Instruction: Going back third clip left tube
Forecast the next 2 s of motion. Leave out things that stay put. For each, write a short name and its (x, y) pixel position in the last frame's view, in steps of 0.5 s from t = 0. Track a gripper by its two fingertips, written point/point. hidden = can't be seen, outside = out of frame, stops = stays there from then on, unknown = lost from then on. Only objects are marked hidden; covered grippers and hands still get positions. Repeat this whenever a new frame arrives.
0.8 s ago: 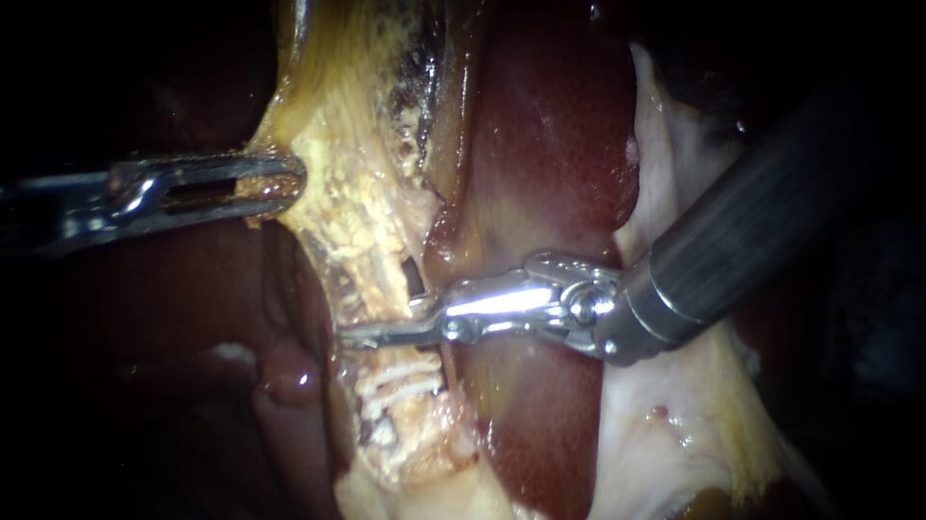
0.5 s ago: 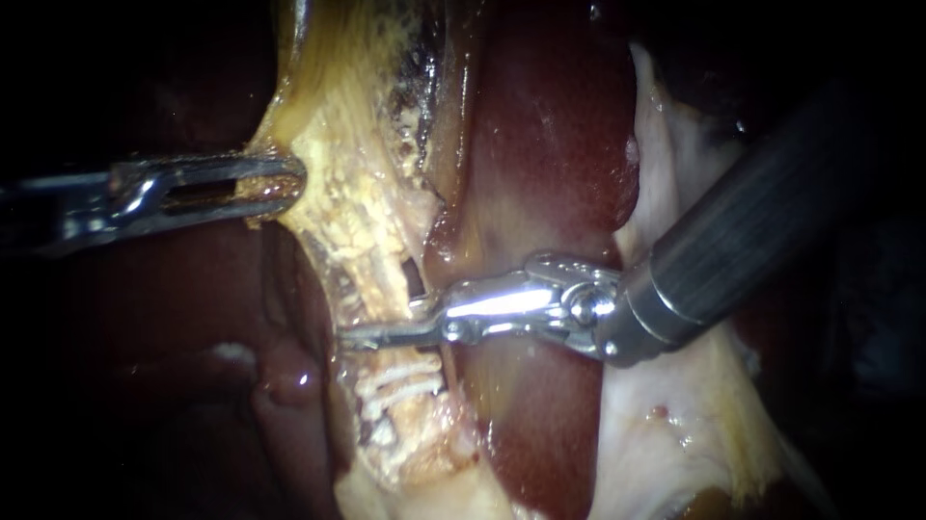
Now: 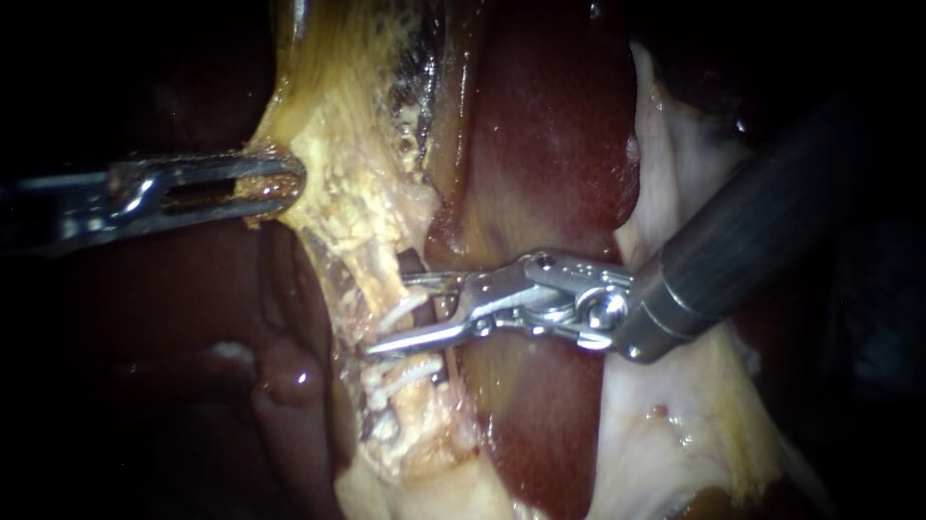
white surgical clip: (395, 313) (389, 312) (399, 312) (409, 313) (418, 313)
yellowish gallbladder with tubes: (363, 199) (360, 199) (372, 200) (384, 201) (396, 202)
left gripper: (304, 176)/(299, 189) (301, 176)/(297, 189) (330, 179)/(326, 193) (360, 182)/(355, 196) (389, 185)/(383, 199)
right gripper: (363, 351)/(370, 280) (409, 377)/(401, 292) (452, 367)/(441, 278) (494, 357)/(481, 265) (537, 347)/(521, 251)

